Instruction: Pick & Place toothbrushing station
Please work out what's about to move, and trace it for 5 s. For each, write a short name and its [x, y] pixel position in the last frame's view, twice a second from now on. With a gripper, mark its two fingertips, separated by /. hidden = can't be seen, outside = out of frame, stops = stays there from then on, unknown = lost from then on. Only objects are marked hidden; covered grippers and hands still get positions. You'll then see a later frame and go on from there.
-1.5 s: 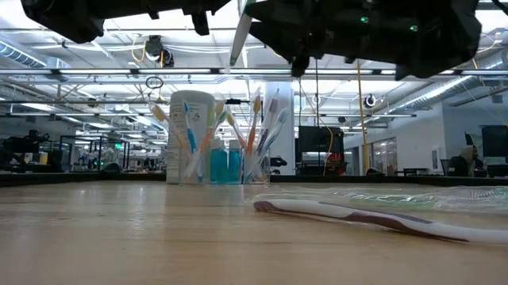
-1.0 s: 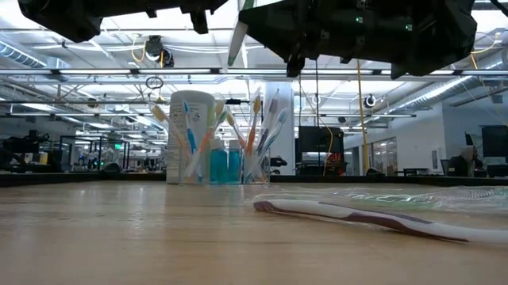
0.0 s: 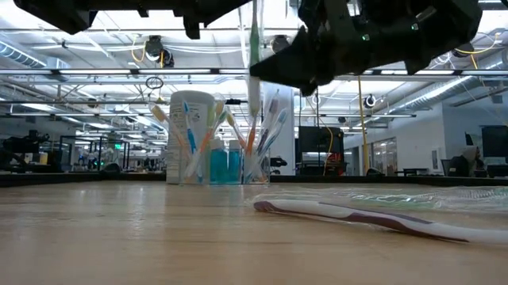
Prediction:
wrapped green and white toothbrush: [254, 52] [259, 52] [265, 52] [262, 58] [258, 66] [216, 77] [208, 107] [205, 125] [202, 129] stops
robot's left gripper: outside [258, 30]/[263, 14] [264, 27]/[268, 14] [267, 20]/[267, 19] [262, 38]/[262, 37] [214, 50]/[214, 50] [214, 94]/[214, 94] [209, 107]/[211, 107] [194, 105]/[204, 106] [199, 112]/[209, 113] [198, 72]/[208, 71]
robot's right gripper: [253, 73]/[253, 74] [265, 71]/[265, 72] [266, 76]/[266, 76] [267, 77]/[267, 78] [271, 87]/[271, 91] [280, 105]/[280, 108] [275, 94]/[274, 98] [278, 100]/[277, 103] stops

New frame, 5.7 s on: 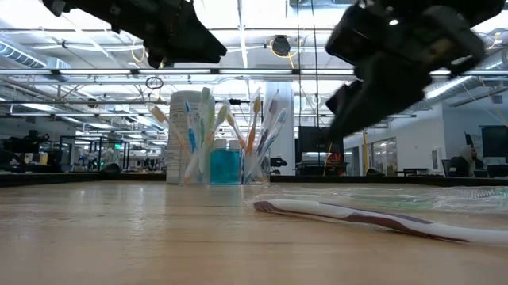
wrapped green and white toothbrush: [397, 199] [397, 199] [401, 200] [405, 201] [373, 191] [288, 152] [261, 141] [260, 135] [255, 130] [245, 106] [235, 67]
wrapped purple and white toothbrush: [381, 219] [381, 219] [378, 219] [375, 219] [364, 220] [359, 221] stops
robot's left gripper: [221, 58]/[226, 52] [220, 60]/[226, 53] [220, 61]/[226, 54] [219, 62]/[225, 56] [219, 62]/[225, 55] [227, 54]/[232, 45] [266, 82]/[271, 72] [294, 114]/[303, 107] [288, 124]/[296, 117] [290, 123]/[292, 121] [257, 74]/[259, 73]
robot's right gripper: [336, 134]/[327, 139] [418, 156]/[402, 159] outside/[483, 177] [505, 216]/[483, 211] [453, 202]/[450, 201] [345, 156]/[343, 153] [311, 127]/[309, 124] [312, 120]/[310, 118] [305, 107]/[303, 104] [306, 111]/[302, 102] [319, 67]/[317, 55]

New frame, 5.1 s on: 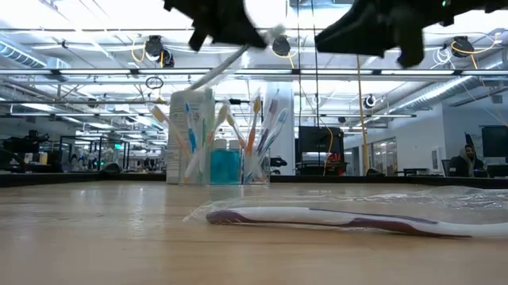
wrapped green and white toothbrush: [233, 59] [275, 57] [276, 59] [268, 40] [271, 61] [274, 82] [269, 117] [259, 138] stops
robot's left gripper: [263, 50]/[264, 50] [304, 5]/[304, 5] [305, 3]/[306, 1] [305, 14]/[308, 8] [284, 27]/[286, 23] [245, 8]/[247, 4] [244, 10]/[246, 7] [242, 16]/[245, 13] [241, 22]/[243, 19] [239, 18]/[240, 12] outside
robot's right gripper: [319, 51]/[317, 44] [294, 22]/[292, 33] [284, 34]/[282, 45] [283, 39]/[283, 40] [290, 58]/[290, 59] [298, 52]/[298, 52] [279, 112]/[279, 112] [266, 141]/[266, 141] [266, 139]/[269, 139] [293, 130]/[297, 131] [344, 139]/[344, 141]

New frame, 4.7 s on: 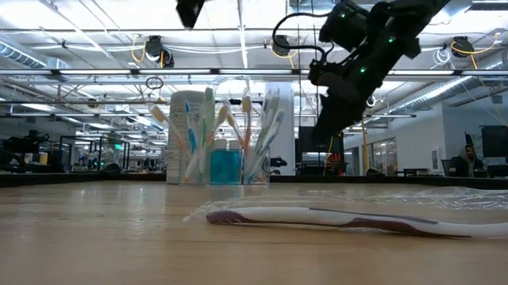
wrapped purple and white toothbrush: [359, 221] [359, 221] [359, 221] [359, 221] [329, 175] [293, 118] [268, 80] [252, 55] [218, 85] [204, 109] [202, 122]
robot's left gripper: outside outside [361, 52]/[371, 21] [393, 186]/[415, 178] [356, 237]/[359, 245] [302, 163]/[302, 163] [276, 20]/[276, 20] [261, 45]/[261, 44] [214, 74]/[215, 74] [211, 106]/[211, 106] [208, 113]/[208, 113]
robot's right gripper: [315, 138]/[318, 139] [381, 131]/[375, 136] [396, 91]/[387, 99] [403, 103]/[396, 111] [414, 122]/[407, 129] [413, 121]/[406, 128] [408, 116]/[401, 124] [393, 100]/[387, 110] [380, 101]/[376, 109] stops

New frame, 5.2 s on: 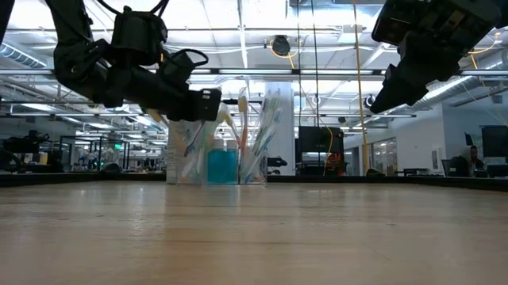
wrapped purple and white toothbrush: [202, 123] [196, 129] [191, 135] [193, 137] [198, 136] stops
robot's left gripper: [207, 113]/[208, 113] [197, 96]/[198, 96] [185, 120]/[186, 121] [195, 135]/[200, 136] [192, 105]/[202, 106] [208, 40]/[215, 34] [211, 42]/[217, 36] [211, 47]/[217, 41] [210, 48]/[217, 43] [210, 50]/[217, 45] [215, 47]/[220, 40]
robot's right gripper: [380, 100]/[375, 108] [380, 100]/[375, 108] [379, 100]/[375, 108] [379, 100]/[375, 108] [380, 99]/[375, 107] [352, 72]/[343, 84] [400, 34]/[374, 60] outside outside outside [454, 74]/[453, 78]

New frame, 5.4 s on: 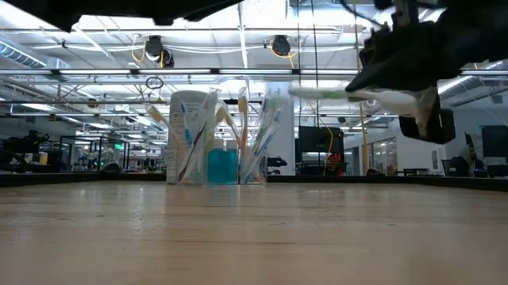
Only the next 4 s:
wrapped green and white toothbrush: [359, 97] [362, 86] [367, 74] [350, 56] [318, 31] [306, 41] [293, 51] [284, 62] [281, 71]
robot's left gripper: outside [330, 66]/[329, 80] [347, 90]/[343, 108] [343, 96]/[342, 100] [336, 26]/[335, 29] [327, 2]/[328, 0] [314, 37]/[315, 36] [314, 42]/[315, 40] [311, 59]/[312, 58]
robot's right gripper: [354, 94]/[354, 97] [352, 87]/[353, 90] [363, 72]/[363, 76] [360, 64]/[364, 81] outside/[360, 16] outside/[355, 7] [322, 16]/[318, 20] [312, 12]/[308, 22] outside/[292, 12]

